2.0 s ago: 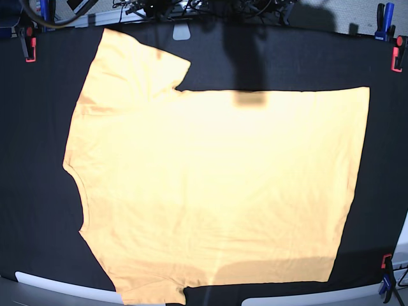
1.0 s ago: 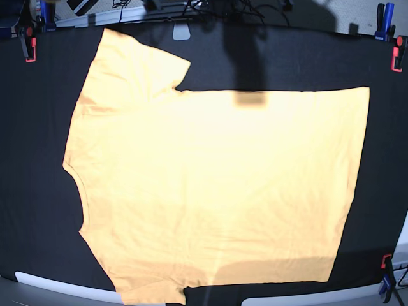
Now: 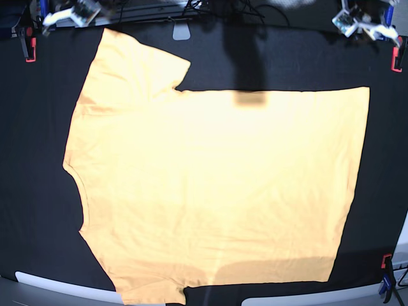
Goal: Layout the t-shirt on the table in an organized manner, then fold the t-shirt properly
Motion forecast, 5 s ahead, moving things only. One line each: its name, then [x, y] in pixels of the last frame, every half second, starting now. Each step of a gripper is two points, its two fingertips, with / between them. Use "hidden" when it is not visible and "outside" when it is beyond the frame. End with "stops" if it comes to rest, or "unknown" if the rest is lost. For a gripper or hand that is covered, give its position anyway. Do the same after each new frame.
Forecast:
robot's left gripper: [352, 43]/[343, 33] [359, 103]/[349, 87] [349, 102]/[342, 87] [352, 105]/[350, 102] [351, 105]/[351, 104] [352, 104]/[352, 104] [352, 104]/[352, 103] [352, 103]/[352, 103] [353, 103]/[353, 103] [354, 100]/[354, 100] [360, 60]/[360, 60]
robot's right gripper: [113, 12]/[109, 16] [72, 39]/[62, 51] [68, 47]/[57, 59] [67, 53]/[56, 65] [72, 64]/[59, 82] [87, 64]/[82, 81] [86, 64]/[84, 80] [103, 61]/[104, 77] [117, 78]/[116, 93] [106, 95]/[106, 95] [86, 61]/[86, 61]

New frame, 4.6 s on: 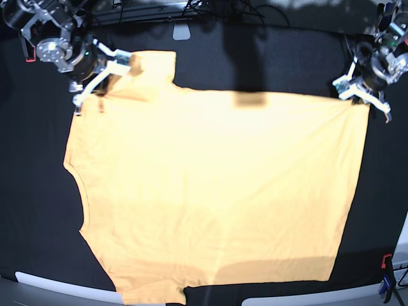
orange t-shirt: [205, 182] [209, 179] [212, 177] [216, 174] [214, 182] [214, 185] stops
robot's left gripper: [355, 96]/[355, 96] [359, 52]/[359, 52] [368, 59]/[368, 59] [372, 107]/[372, 107] [357, 131]/[357, 131] [350, 140]/[349, 140] [354, 157]/[353, 157] [348, 155]/[348, 155] [363, 159]/[349, 149] [371, 146]/[359, 131] [360, 115]/[351, 98]
robot's right gripper: [96, 94]/[96, 95] [87, 55]/[87, 55] [89, 59]/[89, 59] [92, 107]/[92, 108] [85, 134]/[85, 134] [100, 154]/[99, 154] [111, 166]/[111, 166] [102, 164]/[102, 164] [96, 150]/[87, 162] [108, 149]/[99, 162] [111, 129]/[102, 142]

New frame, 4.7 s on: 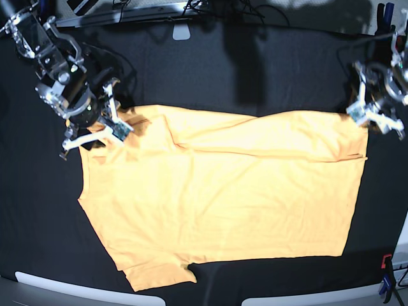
orange t-shirt: [214, 187] [214, 187] [214, 187] [214, 187] [214, 187] [214, 187] [214, 167] [214, 147] [216, 129] [216, 124] [216, 124]
robot's left gripper: [364, 123]/[354, 107] [356, 118]/[350, 104] [360, 121]/[359, 119] [355, 134]/[355, 133] [352, 128]/[352, 128] [352, 128]/[352, 128] [364, 110]/[364, 110] [372, 59]/[372, 58] [376, 39]/[376, 39] [381, 46]/[377, 33] [400, 95]/[392, 81]
robot's right gripper: [110, 132]/[101, 145] [110, 128]/[101, 142] [110, 128]/[100, 142] [96, 106]/[88, 119] [84, 102]/[77, 114] [81, 114]/[81, 115] [57, 104]/[56, 104] [65, 69]/[65, 70] [62, 45]/[62, 45] [69, 44]/[66, 55] [66, 96]/[57, 107]

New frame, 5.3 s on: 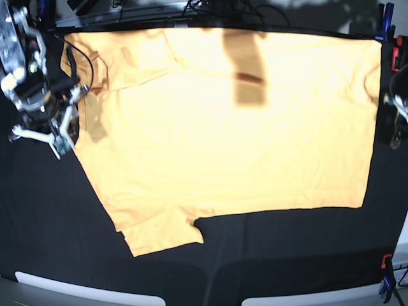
robot's left gripper: [407, 151]/[394, 144] [396, 190]/[386, 192] [374, 193]/[364, 196] [364, 193]/[353, 195] [347, 193]/[346, 193] [349, 192]/[349, 192] [369, 194]/[357, 196] [354, 192]/[343, 193] [352, 194]/[352, 194] [349, 194]/[349, 194] [348, 193]/[348, 193]
robot's right gripper: [72, 135]/[61, 142] [95, 204]/[84, 206] [115, 218]/[104, 220] [114, 215]/[103, 218] [114, 234]/[102, 236] [103, 232]/[91, 234] [104, 226]/[91, 227] [103, 222]/[91, 223] [102, 226]/[90, 228] [98, 230]/[86, 230] [95, 196]/[84, 197]

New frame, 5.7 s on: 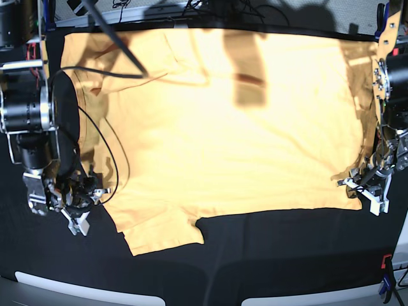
orange t-shirt: [216, 124] [216, 126] [219, 123] [220, 110] [220, 97] [219, 91] stops
robot's left gripper: [348, 194]/[348, 194] [348, 202]/[348, 202] [367, 184]/[367, 184] [369, 164]/[369, 164] [376, 144]/[376, 144] [379, 120]/[378, 120] [381, 115]/[381, 115] [394, 117]/[379, 116] [400, 157]/[384, 155] [383, 161]/[365, 160] [383, 161]/[365, 160]
robot's right gripper: [103, 187]/[99, 188] [109, 194]/[109, 194] [99, 185]/[99, 185] [78, 177]/[77, 177] [61, 145]/[60, 145] [63, 112]/[62, 112] [63, 102]/[63, 102] [70, 108]/[57, 115] [101, 168]/[88, 174] [129, 176]/[116, 180] [124, 167]/[111, 170]

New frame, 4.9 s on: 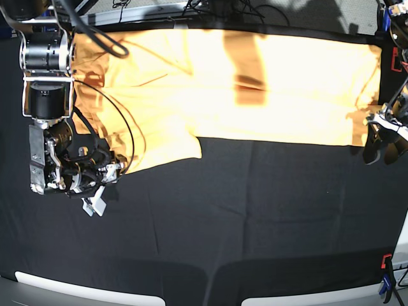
robot's left gripper: [383, 161]/[365, 160] [383, 161]/[365, 160] [383, 161]/[365, 160] [383, 161]/[365, 160] [383, 161]/[365, 160] [384, 159]/[366, 157] [384, 158]/[366, 157] [384, 158]/[366, 157] [383, 156]/[365, 154] [385, 118]/[369, 121] [365, 108]/[352, 109]
robot's right gripper: [124, 167]/[110, 170] [126, 168]/[119, 170] [119, 180]/[107, 183] [124, 169]/[116, 171] [120, 167]/[119, 167] [141, 152]/[140, 152] [164, 93]/[164, 93] [176, 69]/[176, 69] [198, 57]/[187, 76] [177, 86]/[164, 104] [148, 105]/[133, 121]

